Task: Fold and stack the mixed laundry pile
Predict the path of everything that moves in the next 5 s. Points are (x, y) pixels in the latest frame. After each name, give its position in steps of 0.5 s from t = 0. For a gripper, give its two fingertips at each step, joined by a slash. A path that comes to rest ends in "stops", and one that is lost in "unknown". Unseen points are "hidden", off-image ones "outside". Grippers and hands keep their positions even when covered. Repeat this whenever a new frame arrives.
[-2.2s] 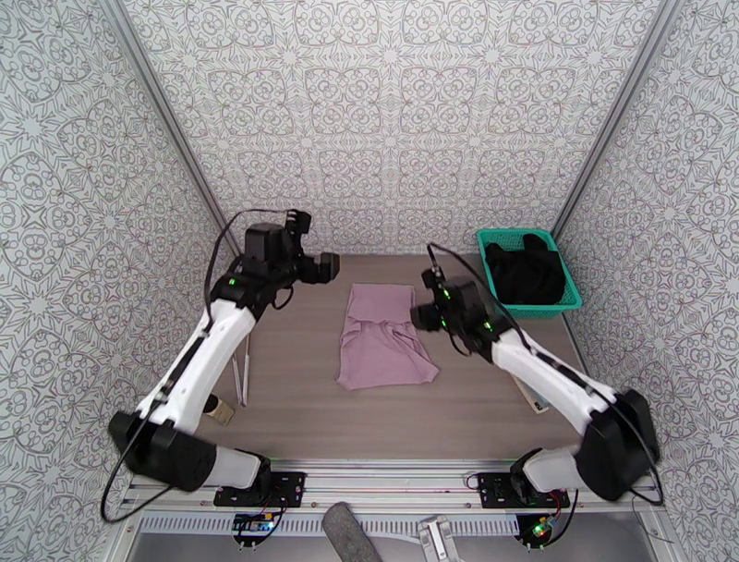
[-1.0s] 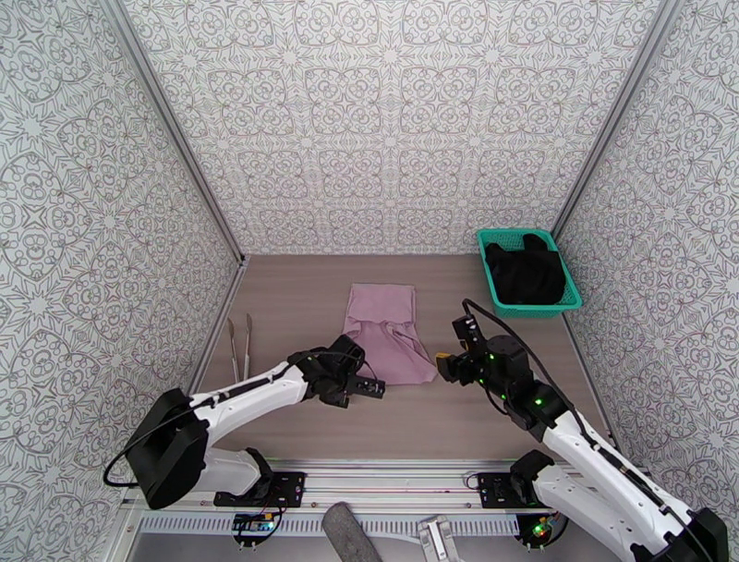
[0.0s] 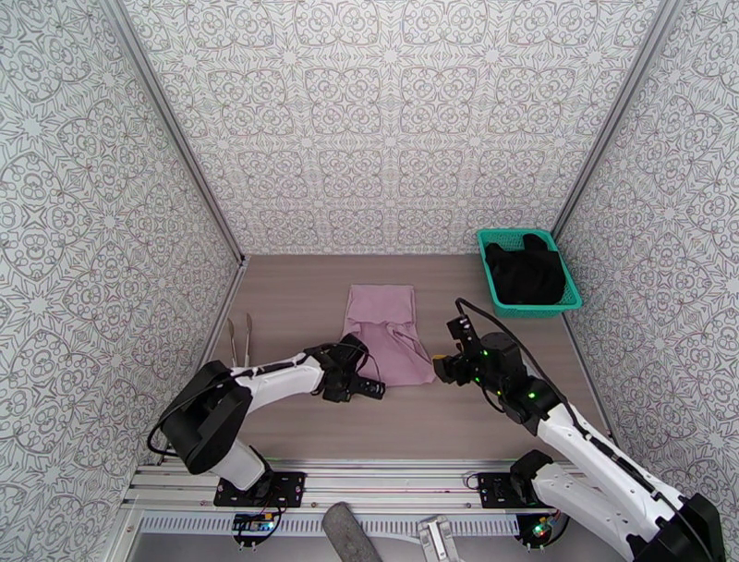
left gripper: (343, 391)/(345, 384) (347, 388)/(347, 383) (348, 387)/(348, 383) (348, 387)/(348, 383) (354, 392)/(354, 387) (363, 397)/(363, 392) (366, 390)/(366, 386) (355, 340)/(354, 336) (361, 311)/(360, 307) (364, 304)/(363, 301) (361, 299)/(352, 296)
right gripper: (434, 374)/(435, 360) (433, 371)/(440, 361) (433, 375)/(438, 365) (432, 381)/(435, 370) (434, 382)/(436, 373) (436, 381)/(437, 374) (435, 375)/(436, 370) (423, 343)/(424, 339) (413, 308)/(415, 305) (408, 306)/(409, 303) (410, 306)/(414, 299)

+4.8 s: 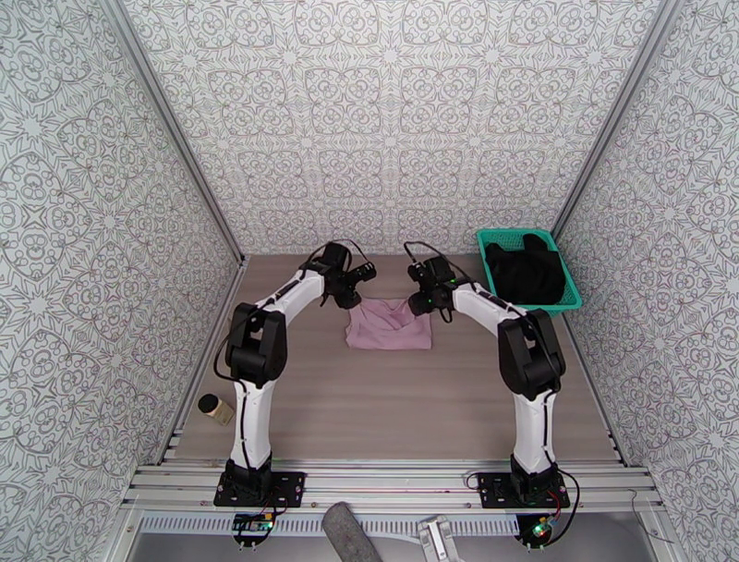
pink shirt: (389, 325) (389, 325) (389, 325) (389, 325) (389, 325) (389, 325) (389, 323) (385, 304) (381, 290) (378, 279) (378, 279)
left gripper: (360, 303)/(352, 299) (363, 294)/(352, 291) (362, 308)/(355, 304) (354, 308)/(349, 302) (359, 326)/(354, 314) (368, 337)/(366, 321) (372, 333)/(372, 325) (367, 309)/(367, 303) (363, 292)/(363, 286) (360, 281)/(360, 274) (359, 278)/(358, 267)
right gripper: (409, 306)/(412, 301) (411, 305)/(416, 297) (405, 314)/(407, 306) (405, 312)/(407, 303) (415, 336)/(416, 324) (411, 349)/(412, 334) (401, 339)/(402, 330) (393, 317)/(393, 311) (392, 300)/(392, 294) (392, 288)/(393, 281) (397, 281)/(399, 271)

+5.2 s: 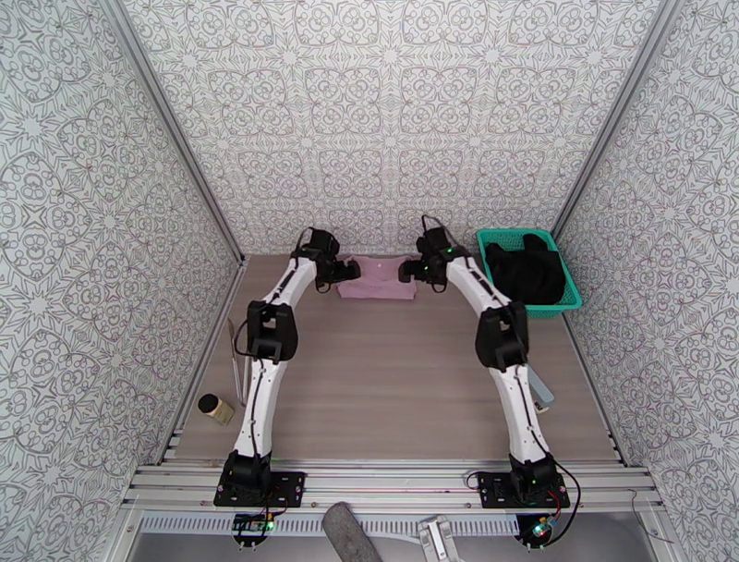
black garment: (525, 273) (525, 273) (525, 273) (525, 273) (523, 274) (522, 250) (502, 235) (398, 295) (362, 322) (366, 329) (365, 329)
left gripper: (359, 276)/(357, 265) (338, 243)/(333, 237) (336, 269)/(331, 262) (333, 294)/(329, 288) (337, 301)/(334, 293) (337, 304)/(334, 296) (336, 309)/(333, 301) (321, 315)/(298, 303) (323, 334)/(290, 312) (342, 341)/(317, 317) (359, 331)/(344, 313)
right gripper: (400, 278)/(402, 267) (456, 296)/(460, 282) (473, 284)/(478, 271) (490, 273)/(496, 259) (502, 263)/(505, 257) (539, 209)/(542, 204) (508, 184)/(510, 177) (400, 249)/(401, 243) (362, 279)/(362, 273) stops

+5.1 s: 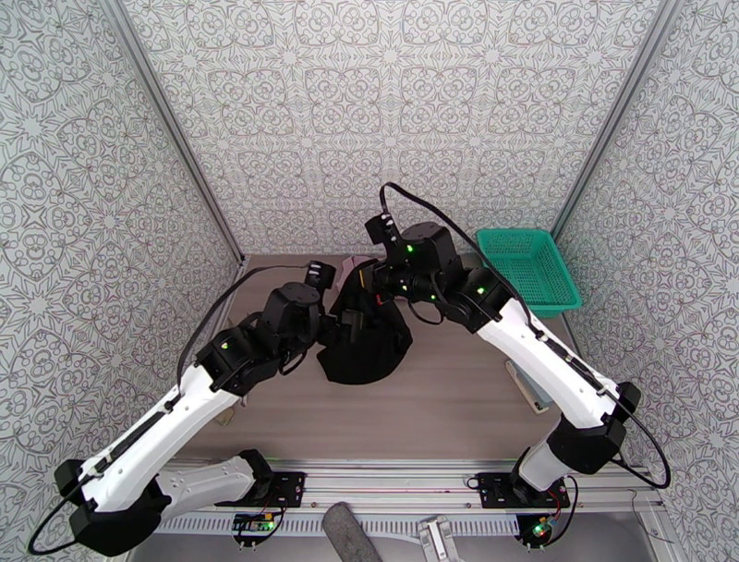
black garment: (365, 330) (363, 333) (369, 338) (363, 336) (356, 334) (337, 329) (266, 313) (270, 332) (338, 361) (391, 380) (391, 380)
left gripper: (361, 330)/(348, 312) (351, 320)/(349, 315) (335, 312)/(334, 306) (330, 306)/(329, 300) (326, 298)/(325, 293) (305, 287)/(304, 281) (223, 258)/(221, 252) (268, 252)/(265, 247) (368, 287)/(365, 284) (443, 311)/(438, 308) (430, 310)/(422, 302)
right gripper: (361, 284)/(361, 279) (361, 289)/(361, 283) (371, 310)/(373, 296) (386, 325)/(388, 314) (403, 342)/(404, 334) (403, 353)/(403, 348) (327, 352)/(327, 346) (330, 377)/(330, 371) (396, 400)/(397, 395) (448, 407)/(450, 398) (447, 366)/(449, 353)

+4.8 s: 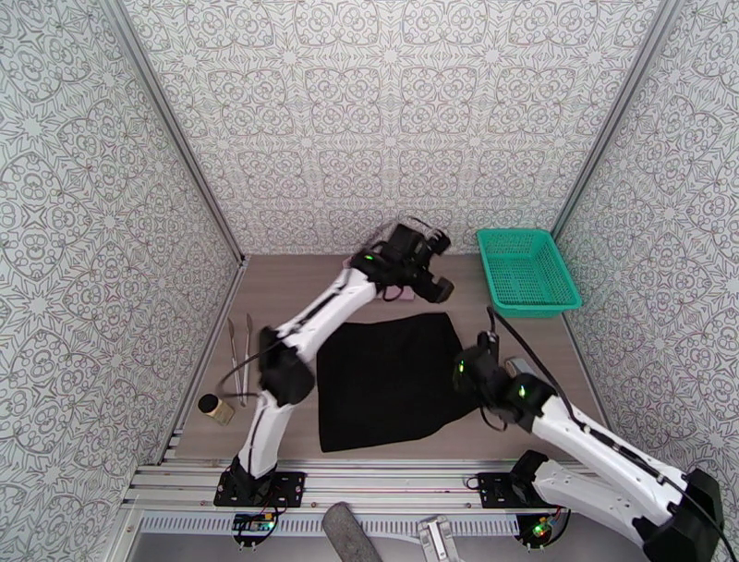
black garment: (391, 380) (391, 380) (401, 374) (411, 368) (416, 364) (416, 364) (410, 368) (410, 369) (410, 369) (407, 359) (406, 357)
left gripper: (451, 294)/(442, 289) (388, 341)/(381, 327) (389, 353)/(384, 340) (390, 366)/(387, 353) (394, 372)/(391, 360) (400, 369)/(398, 363) (374, 363)/(373, 357) (368, 400)/(367, 386) (385, 376)/(386, 364) (380, 352)/(382, 346) (357, 365)/(353, 353)
right gripper: (455, 387)/(457, 374) (431, 324)/(433, 312) (440, 325)/(442, 315) (450, 327)/(451, 318) (460, 341)/(461, 330) (465, 371)/(466, 364) (465, 380)/(466, 375) (468, 387)/(469, 382) (470, 383)/(471, 377) (467, 379)/(468, 373) (453, 373)/(456, 363)

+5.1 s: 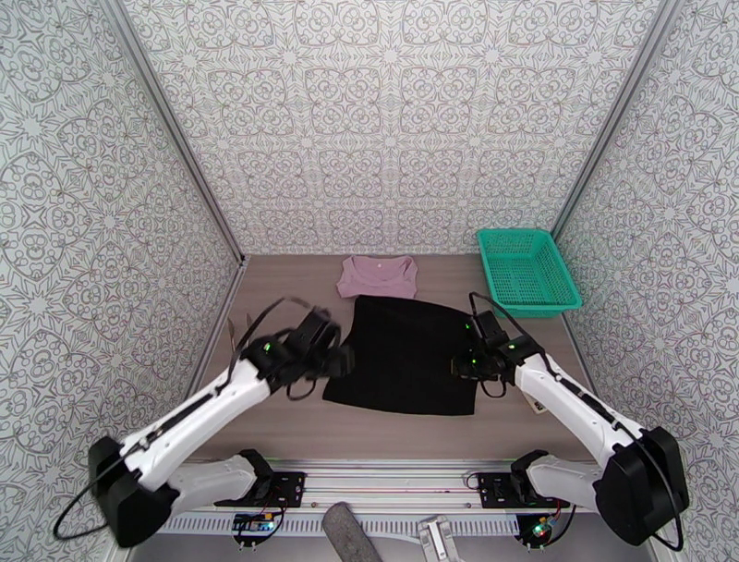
black garment: (406, 357) (406, 357) (406, 357) (406, 357) (406, 357) (405, 357) (395, 353) (392, 352) (388, 352) (373, 356) (373, 353)
left gripper: (353, 368)/(349, 355) (348, 379)/(341, 368) (342, 392)/(333, 381) (336, 401)/(328, 391) (330, 404)/(328, 394) (334, 392)/(332, 388) (322, 360)/(321, 355) (314, 355)/(313, 350) (306, 349)/(305, 345) (291, 345)/(290, 341) (303, 320)/(301, 315)
right gripper: (451, 372)/(454, 362) (445, 372)/(447, 362) (437, 372)/(439, 362) (433, 373)/(434, 362) (433, 374)/(434, 363) (434, 377)/(435, 366) (420, 393)/(422, 380) (393, 398)/(397, 387) (366, 404)/(372, 394) (346, 412)/(350, 405) (375, 403)/(378, 397)

